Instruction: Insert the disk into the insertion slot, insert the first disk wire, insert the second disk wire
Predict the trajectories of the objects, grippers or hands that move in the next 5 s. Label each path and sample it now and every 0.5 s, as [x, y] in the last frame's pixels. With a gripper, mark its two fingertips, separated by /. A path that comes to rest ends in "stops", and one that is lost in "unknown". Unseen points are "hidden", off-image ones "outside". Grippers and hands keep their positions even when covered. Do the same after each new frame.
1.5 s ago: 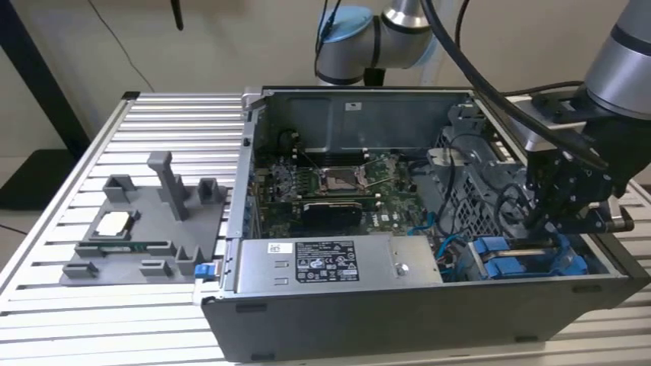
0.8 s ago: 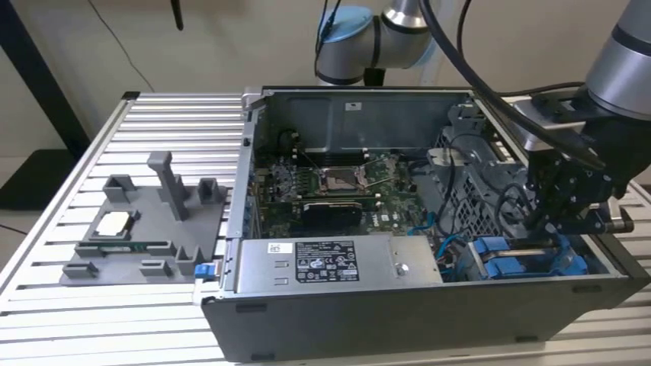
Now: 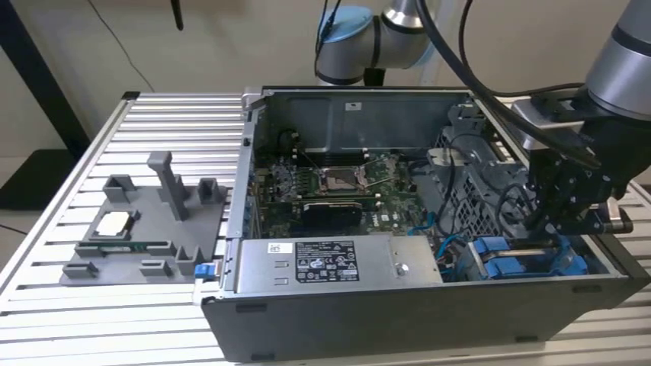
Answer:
gripper: [536, 231]/[540, 237] [536, 231]/[540, 237] [536, 231]/[540, 238] [536, 231]/[540, 237] [535, 233]/[540, 239] [535, 230]/[541, 238] [541, 219]/[549, 231] [546, 212]/[555, 223] [554, 211]/[563, 222] [558, 206]/[568, 217] [566, 205]/[575, 216]

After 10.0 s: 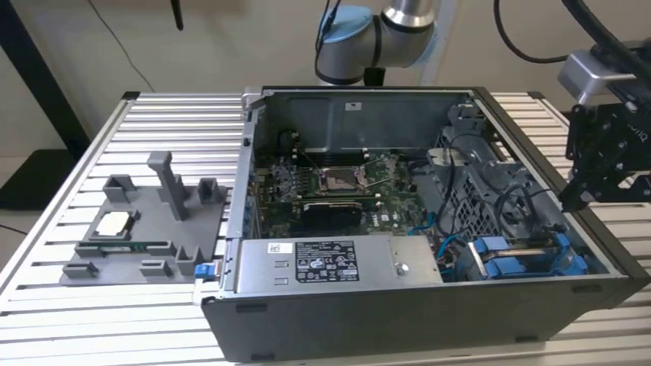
gripper: [568, 203]/[571, 207] [561, 197]/[563, 202] [543, 195]/[545, 198] [524, 194]/[526, 198] [514, 197]/[516, 201] [511, 202]/[513, 206] [509, 208]/[511, 212] [510, 212]/[512, 216] stops

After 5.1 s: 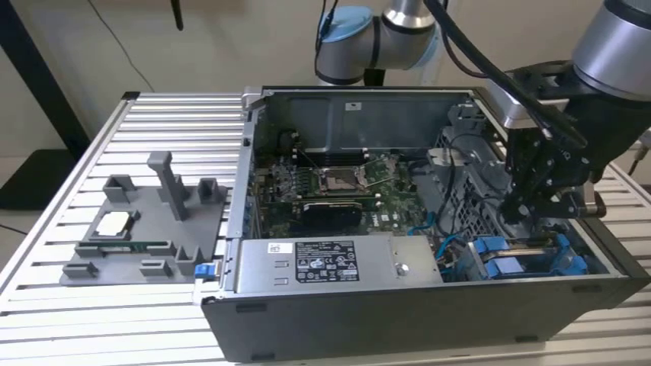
gripper: [510, 214]/[512, 218] [511, 215]/[513, 219] [516, 220]/[518, 224] [520, 224]/[522, 228] [523, 227]/[525, 231] [525, 228]/[528, 233] [526, 229]/[528, 233] [526, 230]/[528, 234] [524, 233]/[527, 238] [522, 229]/[527, 240] [530, 218]/[535, 229]

